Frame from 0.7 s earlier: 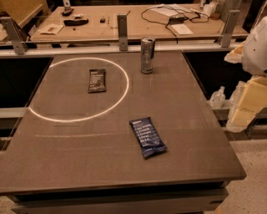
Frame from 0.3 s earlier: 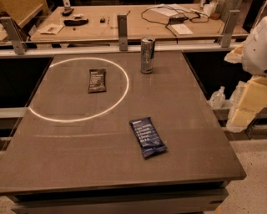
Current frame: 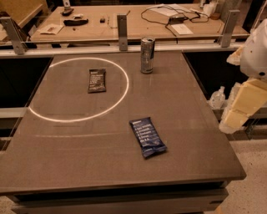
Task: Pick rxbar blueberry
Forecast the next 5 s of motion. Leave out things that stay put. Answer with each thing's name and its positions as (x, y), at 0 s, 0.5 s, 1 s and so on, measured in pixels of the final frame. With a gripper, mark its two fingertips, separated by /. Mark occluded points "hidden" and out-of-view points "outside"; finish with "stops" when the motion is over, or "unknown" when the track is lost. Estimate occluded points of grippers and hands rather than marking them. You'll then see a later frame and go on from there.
robot gripper: (225, 130)/(228, 61) (205, 137)/(233, 72) (193, 143)/(233, 81) (185, 150)/(230, 89) (182, 152)/(229, 92) (175, 159)/(224, 101) (163, 164)/(214, 108) (148, 167)/(201, 113) (133, 171)/(188, 118) (122, 173)/(175, 124) (115, 174)/(169, 128)

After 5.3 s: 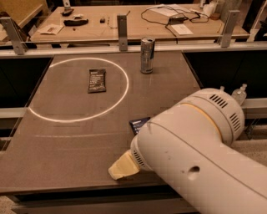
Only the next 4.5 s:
blue RXBAR blueberry bar: (148, 138) hidden hidden hidden (129, 141) (130, 140) (131, 138) (134, 124) (143, 93) (133, 75)
robot gripper: (112, 175)/(166, 130) (107, 172)/(161, 128) (109, 167)/(154, 129) (115, 160)/(147, 133) (121, 154)/(139, 137) (121, 154)/(139, 137) (123, 150)/(140, 134) (128, 136)/(142, 120) (139, 99)/(148, 87) (132, 80)/(139, 71)

